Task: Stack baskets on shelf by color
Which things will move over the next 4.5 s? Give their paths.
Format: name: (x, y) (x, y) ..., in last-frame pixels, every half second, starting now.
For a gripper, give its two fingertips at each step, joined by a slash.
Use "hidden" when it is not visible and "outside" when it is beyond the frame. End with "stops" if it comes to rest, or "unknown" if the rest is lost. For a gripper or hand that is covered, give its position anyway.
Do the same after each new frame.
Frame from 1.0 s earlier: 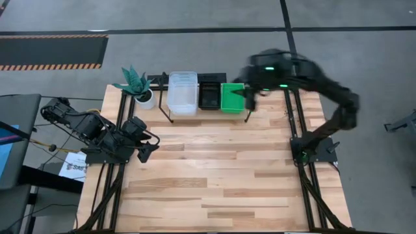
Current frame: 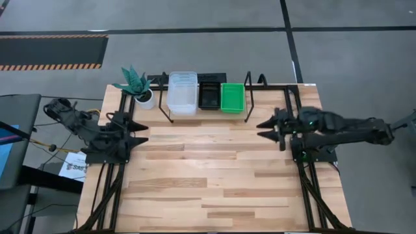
robot's left gripper: (149, 129)/(149, 139) (155, 140)/(154, 149) (159, 146)/(157, 156) stops
robot's right gripper: (258, 133)/(257, 125) (253, 143)/(251, 136) (252, 139)/(251, 133) stops

